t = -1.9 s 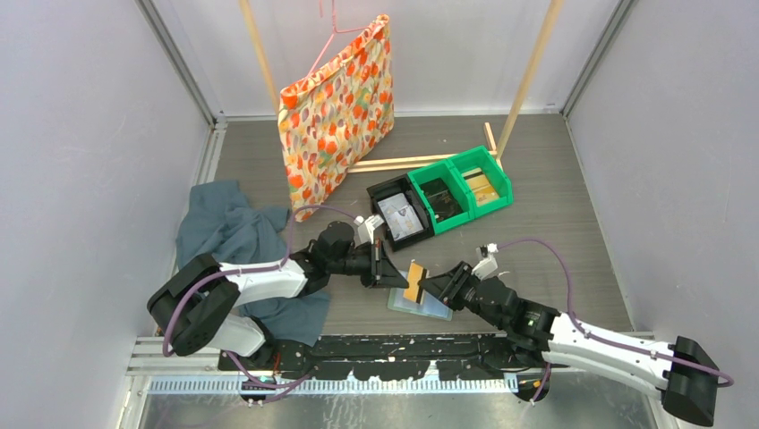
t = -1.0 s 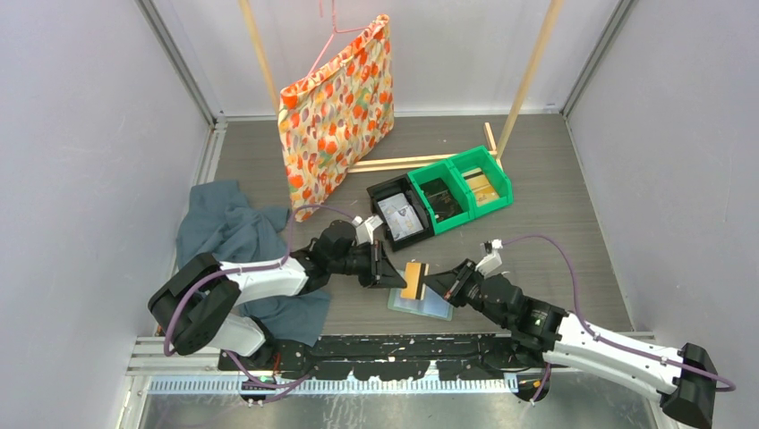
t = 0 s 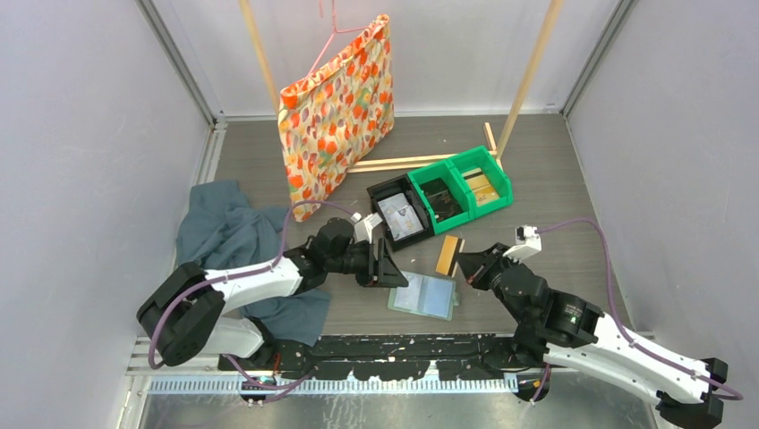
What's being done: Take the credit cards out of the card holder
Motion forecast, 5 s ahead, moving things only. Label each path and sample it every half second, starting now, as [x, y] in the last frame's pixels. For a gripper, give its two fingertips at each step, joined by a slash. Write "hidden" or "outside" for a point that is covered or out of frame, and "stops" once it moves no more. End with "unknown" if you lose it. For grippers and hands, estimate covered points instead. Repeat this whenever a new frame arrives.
first gold card with black stripe: [449, 256] [462, 228] [480, 184] [483, 173] [487, 170] [490, 173] [489, 183] [487, 188] hidden hidden [484, 187]
robot's left gripper: [398, 285]/[408, 283] [392, 282]/[403, 282] [393, 283]/[403, 282] [391, 279]/[402, 279] [384, 278]/[394, 279] [380, 282]/[391, 282] [379, 283]/[390, 282] [380, 282]/[391, 281] [379, 278]/[389, 277] [378, 282]/[388, 281] [385, 288]/[396, 285]
robot's right gripper: [457, 255]/[457, 255] [469, 228]/[470, 228] [486, 177]/[487, 177] [483, 149]/[484, 149] [493, 155]/[493, 155] [494, 168]/[495, 168] [485, 182]/[485, 182] [481, 183]/[481, 183] [466, 176]/[466, 176] [426, 195]/[440, 201] [416, 281]/[425, 283]

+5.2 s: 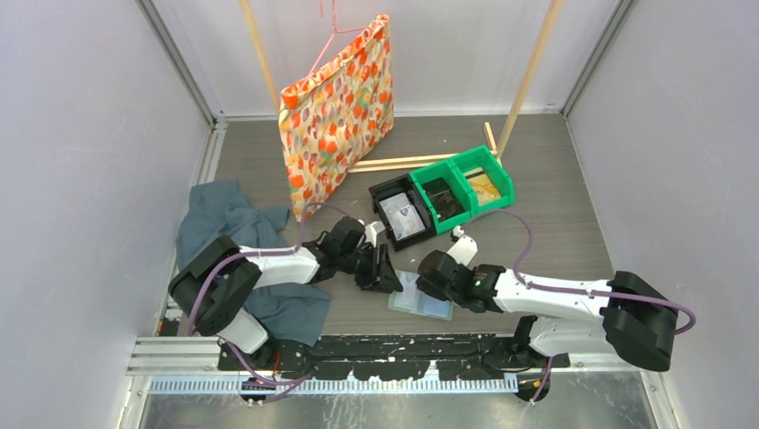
robot's left gripper: [393, 290]/[402, 288] [402, 289]/[411, 286] [412, 286]/[420, 284] [407, 283]/[416, 282] [407, 290]/[416, 288] [413, 294]/[422, 292] [401, 289]/[412, 288] [410, 291]/[420, 290] stops
robot's right gripper: [418, 280]/[426, 284] [443, 289]/[449, 293] [431, 282]/[437, 286] [449, 290]/[455, 294] stops

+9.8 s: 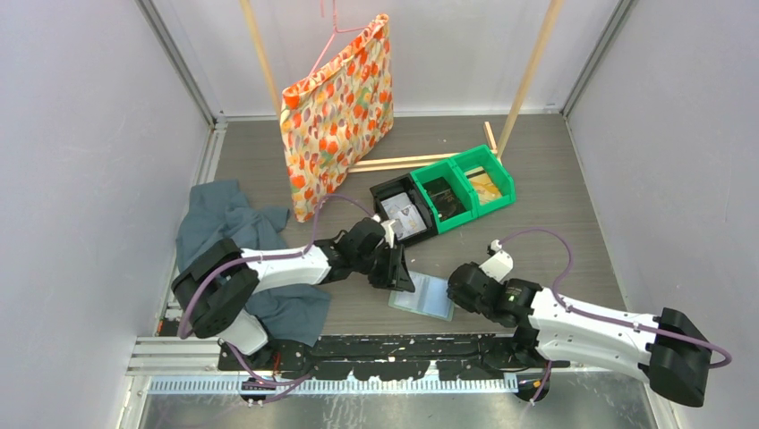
robot's left gripper: [404, 288]/[413, 288] [402, 290]/[411, 290] [408, 291]/[416, 291] [399, 278]/[408, 278] [400, 289]/[409, 289] [419, 291]/[428, 291] [424, 295]/[430, 295] [421, 295]/[426, 295] [413, 289]/[418, 289] [415, 289]/[421, 289] [413, 295]/[419, 295]

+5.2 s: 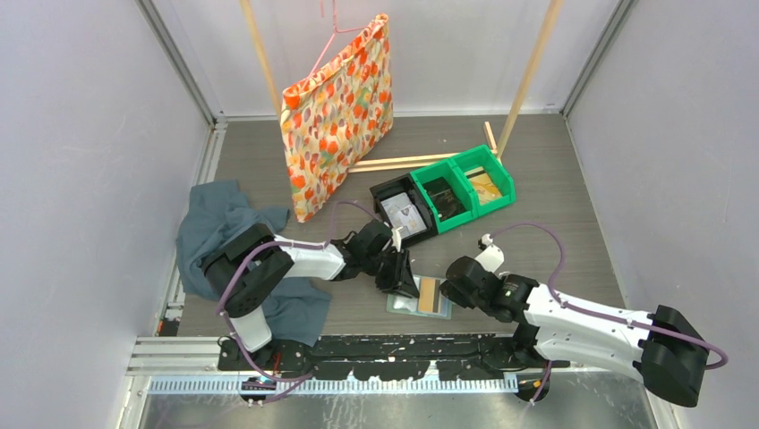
second gold card with black stripe: [431, 295] [426, 295] [423, 294] [419, 295] [414, 294] [406, 293] [397, 293] [394, 291] [392, 290] [396, 284] [405, 267]
robot's left gripper: [413, 296]/[419, 295] [413, 296]/[419, 295] [413, 297]/[418, 296] [412, 297]/[413, 297] [405, 296]/[405, 296] [396, 296]/[396, 296] [388, 295]/[389, 294] [381, 295]/[381, 295] [384, 289]/[384, 288] [386, 285]/[386, 285] [380, 286]/[386, 284]
robot's right gripper: [441, 287]/[445, 290] [435, 288]/[439, 291] [431, 288]/[435, 290] [431, 287]/[435, 289] [429, 288]/[432, 290] [434, 290]/[437, 292] [439, 291]/[443, 293] [417, 281]/[430, 288] [394, 281]/[407, 288] [397, 286]/[401, 288] [401, 282]/[401, 282]

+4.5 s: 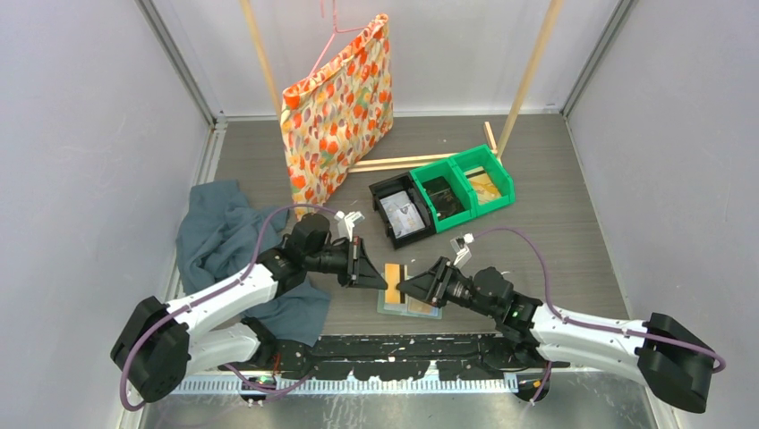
second gold card with black stripe: [396, 283] [405, 266] [464, 204] [487, 172] [486, 179] [485, 186] hidden hidden [483, 186] stops
robot's left gripper: [386, 285]/[387, 285] [378, 284]/[385, 282] [353, 274]/[366, 273] [350, 276]/[361, 275] [350, 277]/[361, 276] [348, 277]/[359, 276] [351, 277]/[361, 276] [367, 286]/[377, 285] [394, 296]/[401, 294] stops
robot's right gripper: [397, 286]/[401, 288] [402, 279]/[403, 279] [494, 187]/[494, 188] [503, 167]/[504, 168] [495, 180]/[495, 181] [483, 183]/[488, 188] [476, 167]/[485, 178] [440, 220]/[456, 229] [428, 285]/[439, 291] [420, 284]/[430, 290] [407, 284]/[416, 289]

